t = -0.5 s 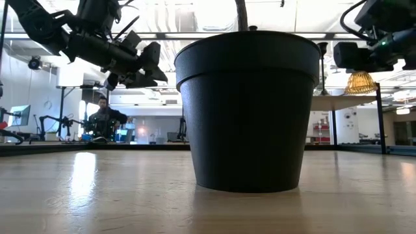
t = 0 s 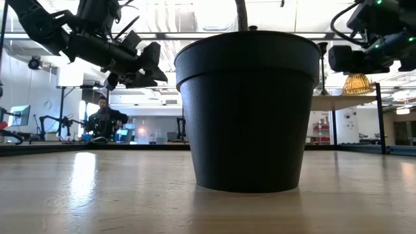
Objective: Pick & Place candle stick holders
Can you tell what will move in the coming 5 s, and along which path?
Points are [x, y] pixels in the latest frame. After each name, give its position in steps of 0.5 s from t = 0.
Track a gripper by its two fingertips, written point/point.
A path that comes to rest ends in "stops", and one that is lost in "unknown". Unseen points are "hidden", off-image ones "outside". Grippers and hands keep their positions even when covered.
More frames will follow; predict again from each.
robot's right gripper: [345, 72]/[353, 72] [344, 73]/[352, 72] [343, 76]/[351, 76] [342, 78]/[351, 78] [342, 78]/[350, 78] [342, 78]/[352, 78] [341, 78]/[353, 78] [338, 78]/[356, 76] [334, 75]/[356, 74] [332, 69]/[354, 69] [329, 56]/[350, 55]

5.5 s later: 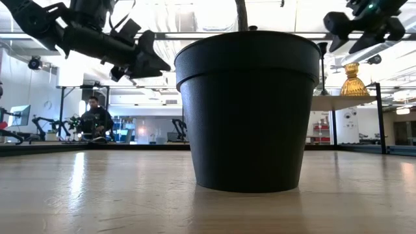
robot's left gripper: [162, 74]/[169, 68] [153, 64]/[160, 57] [130, 54]/[131, 44] [124, 62]/[124, 62] [117, 93]/[117, 93] [116, 96]/[116, 96] stops
robot's right gripper: [329, 51]/[347, 52] [331, 32]/[343, 39] [354, 14]/[358, 32] outside/[354, 1] outside outside [347, 15]/[347, 15] [345, 44]/[345, 44] [320, 63]/[320, 63] stops

